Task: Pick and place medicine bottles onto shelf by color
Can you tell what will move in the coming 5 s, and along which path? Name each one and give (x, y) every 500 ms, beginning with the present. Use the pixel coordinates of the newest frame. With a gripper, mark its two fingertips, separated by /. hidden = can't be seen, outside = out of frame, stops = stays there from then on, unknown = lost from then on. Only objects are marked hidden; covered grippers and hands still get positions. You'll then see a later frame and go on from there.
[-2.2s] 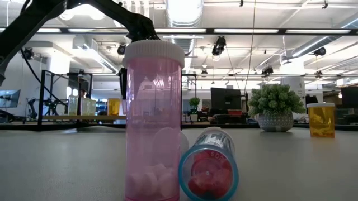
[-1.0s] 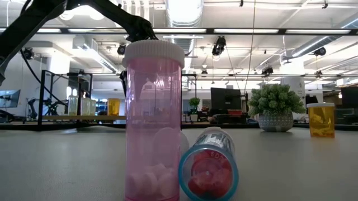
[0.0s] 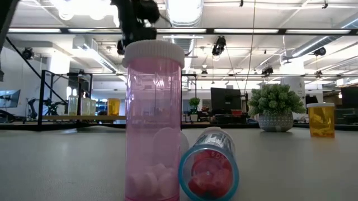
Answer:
robot's left gripper: (135, 71)/(139, 69) (128, 30)/(130, 23) (114, 11)/outside outside outside outside outside outside outside outside outside

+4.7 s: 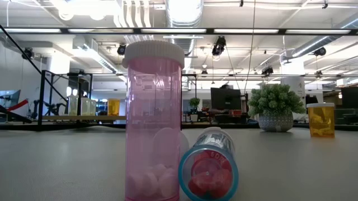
amber pill bottle with white cap: hidden hidden hidden (82, 89) (103, 95) (106, 99) (103, 102) (104, 104) stops
robot's left gripper: outside outside (1, 74)/(27, 68) (88, 81)/(98, 79) (99, 90)/(105, 89) (104, 95)/(111, 94) (101, 96)/(107, 95) (102, 99)/(108, 99) (99, 98)/(105, 98) (100, 101)/(107, 100) (104, 102)/(110, 101)

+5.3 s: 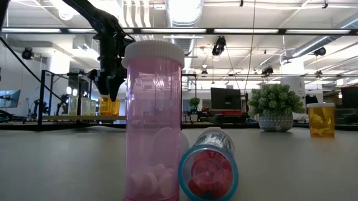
robot's left gripper: (104, 102)/(111, 101) (106, 102)/(113, 101) (105, 95)/(113, 94) (113, 74)/(120, 71) (131, 64)/(138, 58) (161, 47)/(169, 34) (195, 9)/outside outside (178, 21)/outside (143, 32)/outside (56, 28)/outside

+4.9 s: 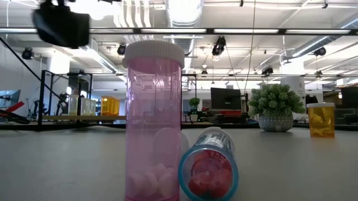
clear white-capped bottle with red pills: (171, 146) (171, 146) (171, 146) (171, 146) (171, 146) (171, 146) (171, 146) (171, 146) (164, 145) (155, 146) (140, 147)
robot's left gripper: (77, 28)/outside outside outside outside stops
robot's right gripper: outside outside outside outside (163, 10)/(145, 18) (173, 88)/(137, 83) (173, 142)/(128, 130) (166, 148)/(141, 144) (170, 150)/(150, 148) (167, 150)/(148, 149) (154, 148)/(132, 144)

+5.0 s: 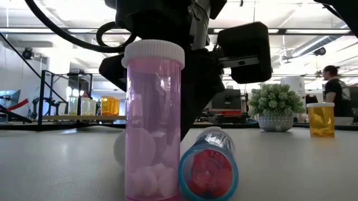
clear white-capped bottle with red pills: (140, 147) (144, 128) (147, 108) (157, 84) (179, 54) (201, 24) (189, 25) (175, 15) (169, 11) stops
robot's left gripper: outside outside outside outside (52, 20)/outside (142, 32)/(147, 2) (162, 11)/outside (166, 12)/outside (166, 13)/outside (166, 10)/(167, 1) (166, 10)/(166, 3)
robot's right gripper: (154, 148)/(132, 144) (152, 154)/(128, 149) (155, 161)/(141, 159) (147, 72)/(141, 76) (182, 16)/(178, 22) (206, 29)/(202, 35) (192, 31)/(192, 36) (179, 21)/(180, 25) (174, 14)/(175, 19) (174, 14)/(175, 19) (174, 11)/(177, 21)

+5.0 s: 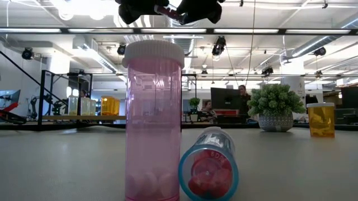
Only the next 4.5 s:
clear white-capped bottle with red pills: (169, 12) (151, 49) (149, 80) (149, 95) (148, 99) (148, 102) (148, 103) stops
robot's left gripper: (166, 10)/(166, 3) (153, 44)/(156, 39) (144, 70)/(146, 67) (146, 86)/(147, 85) (143, 95)/(144, 95) (146, 95)/(147, 95) (145, 96)/(147, 95) (145, 96)/(146, 96) (145, 102)/(146, 102) (144, 101)/(146, 101)
robot's right gripper: (174, 11)/(177, 21) outside/(207, 5) outside outside/(224, 6) (233, 18)/(238, 25) (233, 23)/(238, 27) (231, 26)/(236, 30) (228, 32)/(234, 35) (228, 36)/(234, 37) (228, 36)/(234, 37)

